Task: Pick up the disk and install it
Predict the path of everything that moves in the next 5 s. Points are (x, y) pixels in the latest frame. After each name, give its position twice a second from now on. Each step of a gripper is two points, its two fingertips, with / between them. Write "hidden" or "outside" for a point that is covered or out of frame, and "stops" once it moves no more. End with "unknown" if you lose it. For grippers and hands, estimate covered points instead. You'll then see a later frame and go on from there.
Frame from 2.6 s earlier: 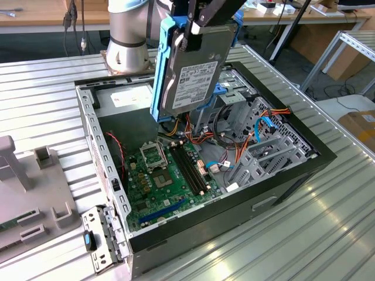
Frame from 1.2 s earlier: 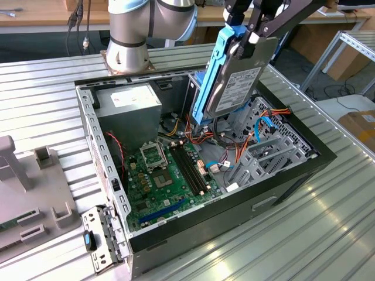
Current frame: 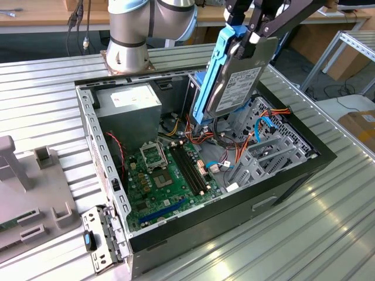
hard disk in blue caddy: (234, 73) (238, 74) (241, 76) (245, 77) (247, 78) (248, 79) (249, 79) (251, 80) (258, 81) (265, 82) (272, 83)
black two-finger gripper: (230, 43)/(242, 57) (234, 44)/(246, 59) (237, 45)/(249, 60) (240, 47)/(253, 61) (243, 48)/(256, 62) (244, 48)/(257, 63) (244, 49)/(258, 64) (247, 50)/(260, 65) (256, 51)/(271, 66) (265, 52)/(281, 67) (275, 54)/(291, 68)

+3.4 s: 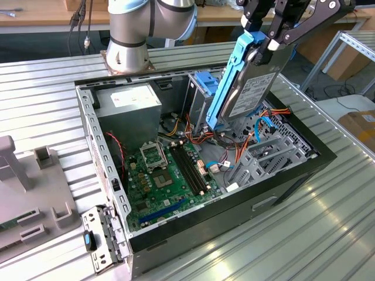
hard disk in blue caddy: (249, 80) (256, 81) (264, 82) (271, 83) (278, 84) (283, 85) (286, 86) (293, 92) (298, 97) (302, 100) (302, 103)
black two-finger gripper: (245, 50)/(258, 64) (254, 51)/(269, 66) (264, 52)/(279, 67) (273, 53)/(289, 68) (282, 55)/(299, 69) (287, 55)/(304, 70) (291, 56)/(308, 71) (298, 63)/(316, 78) (303, 69)/(322, 84) (308, 74)/(326, 90) (308, 78)/(326, 93)

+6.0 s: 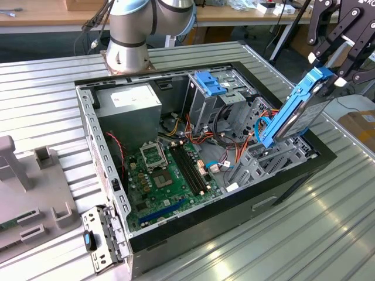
hard disk in blue caddy: (301, 107) (299, 108) (299, 108) (297, 110) (295, 109) (295, 111) (294, 113) (293, 114) (292, 116) (291, 117) (289, 119)
black two-finger gripper: (306, 83)/(323, 98) (305, 84)/(322, 100) (305, 84)/(322, 100) (302, 87)/(319, 102) (300, 86)/(316, 101) (299, 88)/(315, 103) (298, 90)/(314, 105) (297, 92)/(313, 107) (296, 94)/(312, 108) (294, 96)/(309, 110) (292, 98)/(307, 112)

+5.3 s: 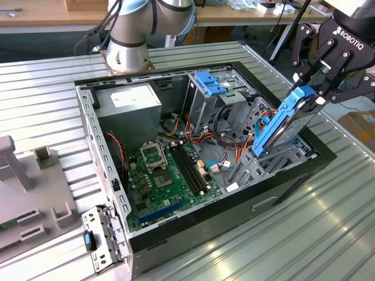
hard disk in blue caddy: (288, 119) (287, 120) (286, 121) (283, 124) (280, 128) (276, 134) (273, 138) (265, 150) (257, 160) stops
black two-finger gripper: (291, 99)/(306, 113) (290, 99)/(306, 113) (289, 101)/(304, 115) (286, 104)/(301, 119) (283, 109)/(298, 123) (279, 115)/(292, 130) (276, 119)/(288, 134) (274, 119)/(287, 136) (271, 118)/(286, 136) (269, 115)/(284, 133) (267, 112)/(282, 130)

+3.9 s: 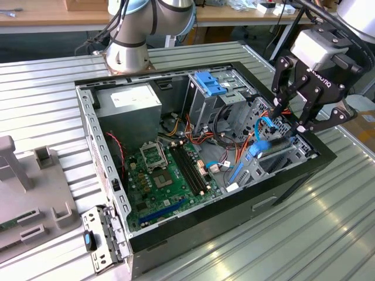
black two-finger gripper: (272, 119)/(286, 137) (270, 116)/(284, 134) (267, 113)/(282, 131) (265, 110)/(281, 128) (263, 107)/(279, 125) (264, 107)/(279, 125) (264, 107)/(280, 125) (265, 108)/(281, 125) stops

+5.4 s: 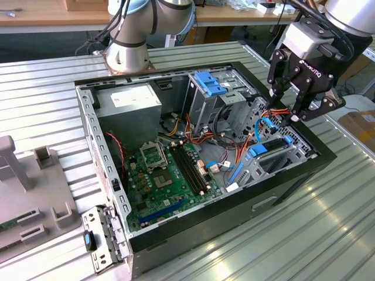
black two-finger gripper: (267, 109)/(282, 126) (267, 107)/(282, 124) (268, 105)/(282, 122) (268, 104)/(282, 122) (268, 104)/(282, 121) (268, 103)/(283, 120) (272, 101)/(286, 118) (275, 99)/(289, 116) (278, 98)/(293, 114) (282, 98)/(297, 113) (284, 97)/(299, 112)

